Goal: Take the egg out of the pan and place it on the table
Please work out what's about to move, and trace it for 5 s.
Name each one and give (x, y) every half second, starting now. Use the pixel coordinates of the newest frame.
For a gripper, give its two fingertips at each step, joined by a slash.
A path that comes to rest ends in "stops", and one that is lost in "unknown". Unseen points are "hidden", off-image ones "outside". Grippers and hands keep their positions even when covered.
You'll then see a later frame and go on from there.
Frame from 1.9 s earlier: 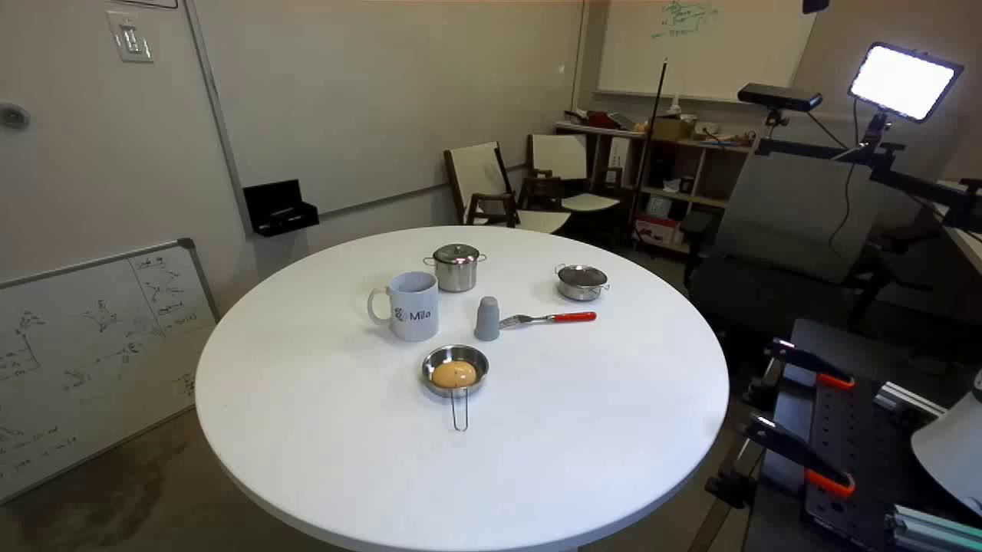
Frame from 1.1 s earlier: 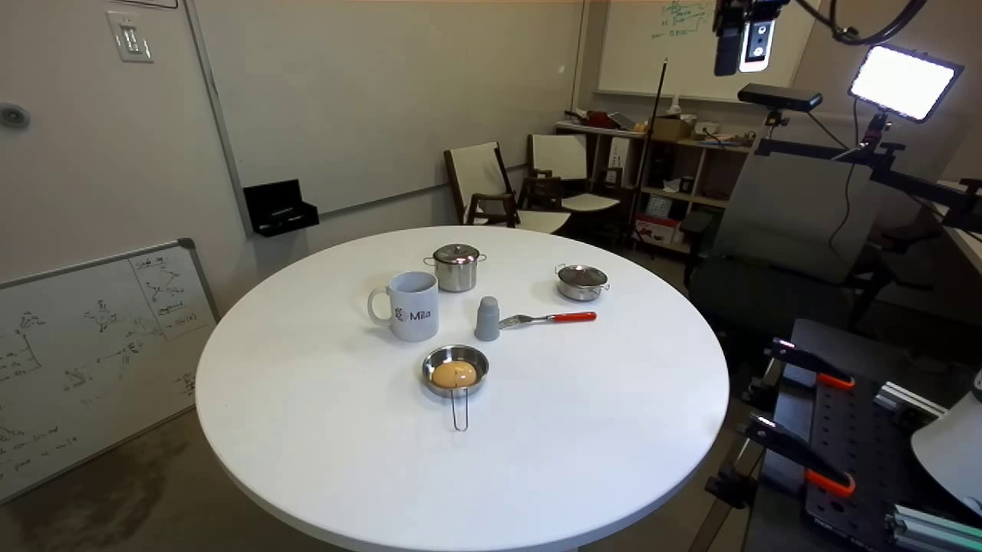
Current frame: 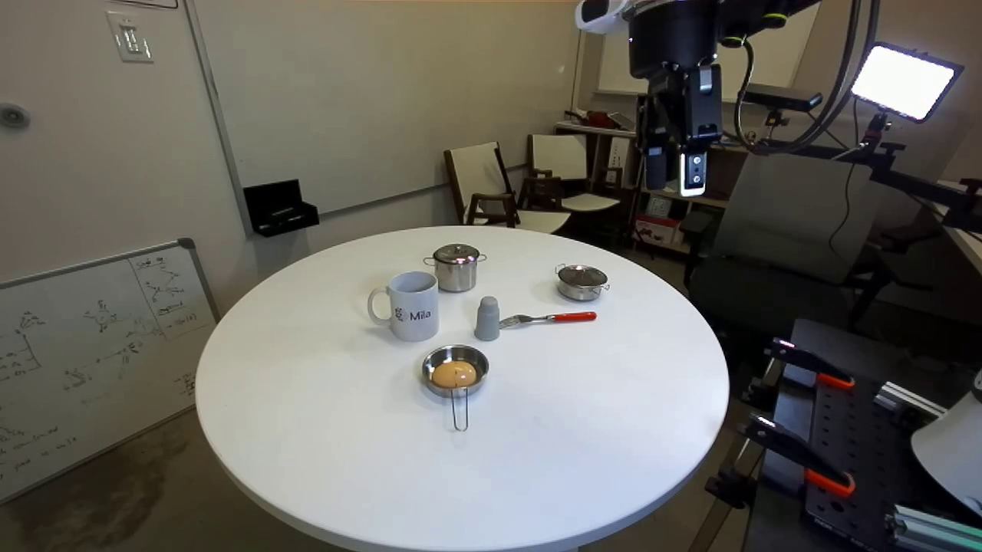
gripper: (654, 188)/(686, 196) (605, 223)/(624, 240) (536, 288)/(556, 316) (511, 309)/(534, 340) (497, 300)/(517, 331) (470, 324)/(488, 360) (439, 334)/(456, 373) (430, 333)/(445, 371) (431, 331)/(443, 369) (433, 339)/(442, 375) (440, 344)/(449, 381)

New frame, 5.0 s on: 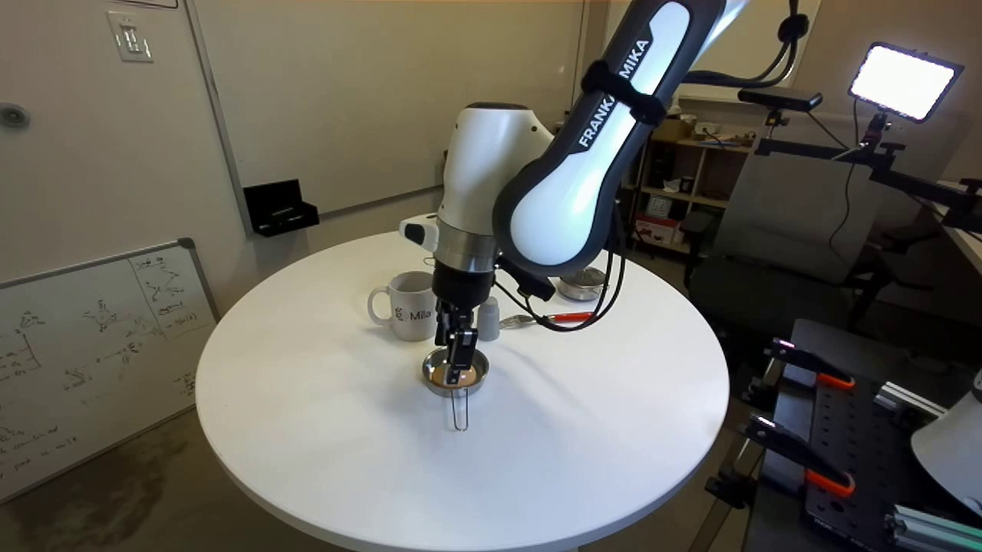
gripper: (440, 344)/(449, 381) (447, 349)/(456, 384) (449, 352)/(457, 384) (450, 357)/(458, 388) (448, 361)/(454, 384) (447, 361)/(453, 384) (443, 360)/(449, 383) (445, 362)/(451, 384) (447, 363)/(454, 387) (449, 357)/(460, 394) (448, 369)/(454, 390)

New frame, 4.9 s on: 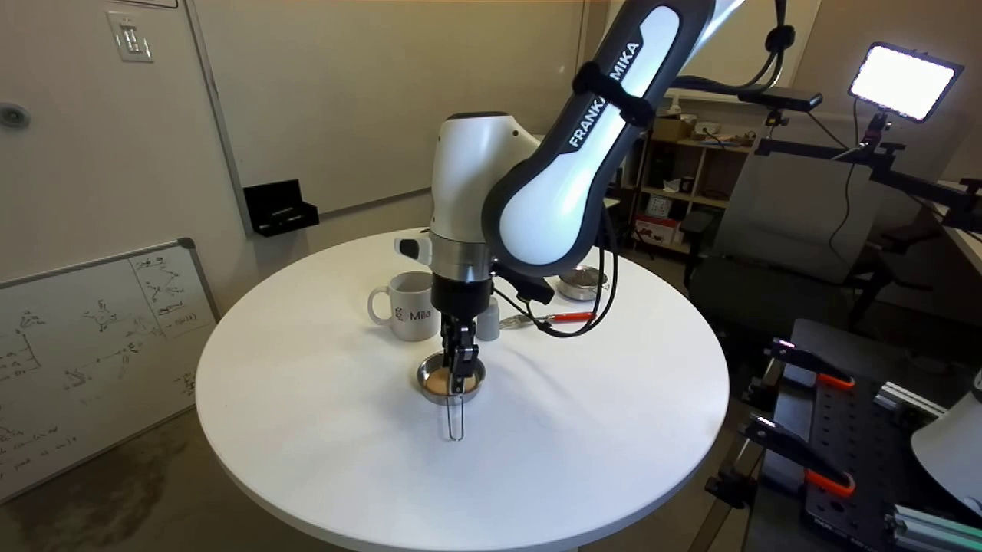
tan toy egg: (450, 382) (446, 381) (444, 376) (442, 350) (466, 327) (501, 323) (515, 335) (522, 347) (525, 353) stops
gripper: (449, 369)/(455, 390) (445, 369)/(451, 389) (443, 364)/(448, 383) (435, 343)/(438, 361) (461, 313)/(463, 329) (507, 310)/(509, 326) (515, 325)/(513, 341) (524, 335)/(522, 352) (525, 343)/(524, 360) (527, 341)/(524, 365) (529, 336)/(526, 373)

